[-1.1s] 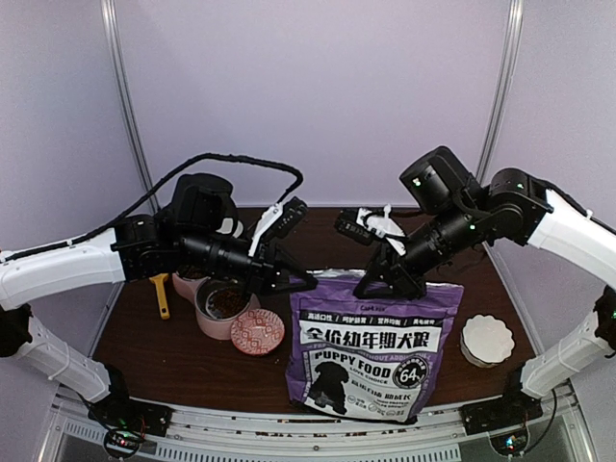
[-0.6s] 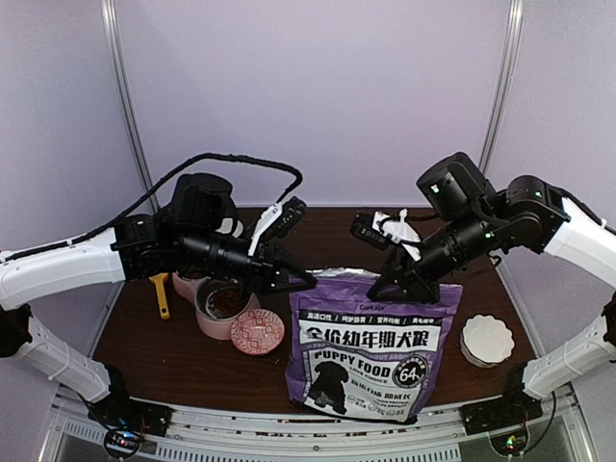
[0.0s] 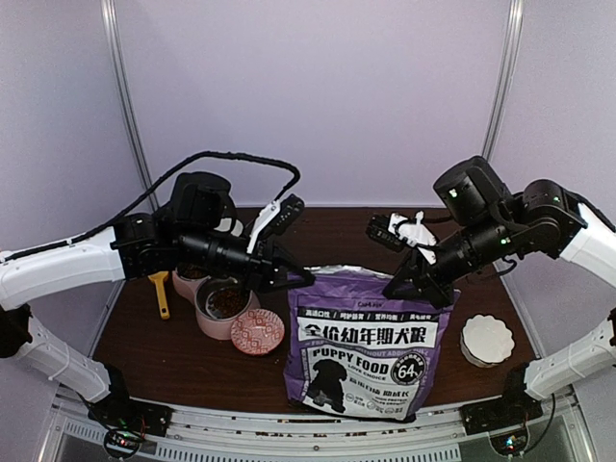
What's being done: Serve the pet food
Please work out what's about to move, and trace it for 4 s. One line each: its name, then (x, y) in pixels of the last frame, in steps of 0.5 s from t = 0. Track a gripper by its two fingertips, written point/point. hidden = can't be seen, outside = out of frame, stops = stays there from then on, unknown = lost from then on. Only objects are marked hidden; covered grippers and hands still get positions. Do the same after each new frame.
purple puppy food bag: (368, 344) (365, 342) (363, 341) (361, 339) (360, 332) (367, 310) (373, 285) stops
robot's left gripper: (311, 277)/(311, 277) (308, 275)/(308, 276) (308, 275)/(308, 275) (305, 273)/(305, 274) (305, 272)/(305, 272) (320, 242)/(323, 247) (302, 196)/(323, 213) (173, 184)/(203, 186) (88, 267)/(121, 252)
robot's right gripper: (386, 292)/(387, 291) (394, 291)/(394, 290) (400, 290)/(401, 288) (414, 292)/(416, 286) (423, 286)/(423, 285) (423, 250)/(423, 249) (400, 219)/(432, 209) (455, 179)/(491, 183) (487, 234)/(519, 247)

